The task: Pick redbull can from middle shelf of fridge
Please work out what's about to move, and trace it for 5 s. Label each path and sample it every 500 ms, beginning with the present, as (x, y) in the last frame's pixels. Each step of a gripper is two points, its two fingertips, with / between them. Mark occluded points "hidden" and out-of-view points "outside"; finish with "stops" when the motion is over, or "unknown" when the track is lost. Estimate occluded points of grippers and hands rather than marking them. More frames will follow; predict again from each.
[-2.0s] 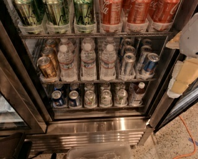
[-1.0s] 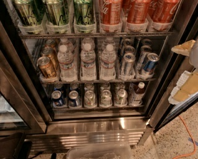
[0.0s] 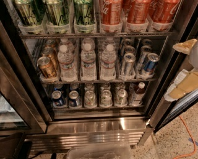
robot gripper: (166, 99)/(173, 47) (155, 102)/(172, 55) (149, 99)/(173, 58) (147, 95)/(177, 58) (148, 91)/(181, 58) (148, 90)/(183, 59) (146, 92)/(182, 63) (142, 90)/(179, 65) (138, 89)/(176, 67) (135, 89)/(172, 68) (133, 89)/(171, 70)

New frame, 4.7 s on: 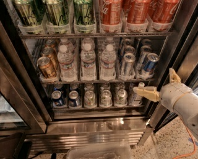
robot gripper: (134, 89)/(171, 69) (133, 89)/(171, 70) (132, 89)/(170, 71) (136, 85)/(168, 70) (141, 81)/(166, 69) (143, 77)/(164, 68) (141, 75)/(162, 67) (139, 73)/(161, 66) (140, 70)/(161, 65) (139, 69)/(161, 64) (139, 68)/(160, 63)

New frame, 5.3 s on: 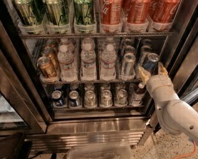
blue Red Bull can: (150, 65) (150, 65) (148, 65) (149, 62) (151, 54) (152, 54) (155, 59) (154, 67) (148, 74) (138, 81) (120, 90)
silver Red Bull can: (144, 57) (144, 57) (144, 57) (143, 57) (142, 57) (143, 58) (144, 61) (146, 64) stops
slim silver and blue can: (144, 50) (144, 50) (144, 50) (144, 50) (144, 50) (144, 51) (145, 53) (147, 56) stops
slim silver and blue can: (137, 43) (137, 43) (137, 43) (137, 43) (137, 43) (137, 43) (138, 44) (139, 46) (140, 48) (140, 50) (140, 50)
robot gripper: (139, 68)/(160, 63) (141, 67)/(158, 64) (140, 67)/(156, 64) (140, 65)/(156, 61) (143, 57)/(160, 54) (144, 57)/(161, 53) (147, 63)/(163, 57) (146, 72)/(162, 64) (140, 79)/(156, 69) (131, 86)/(145, 74) (114, 96)/(125, 82)

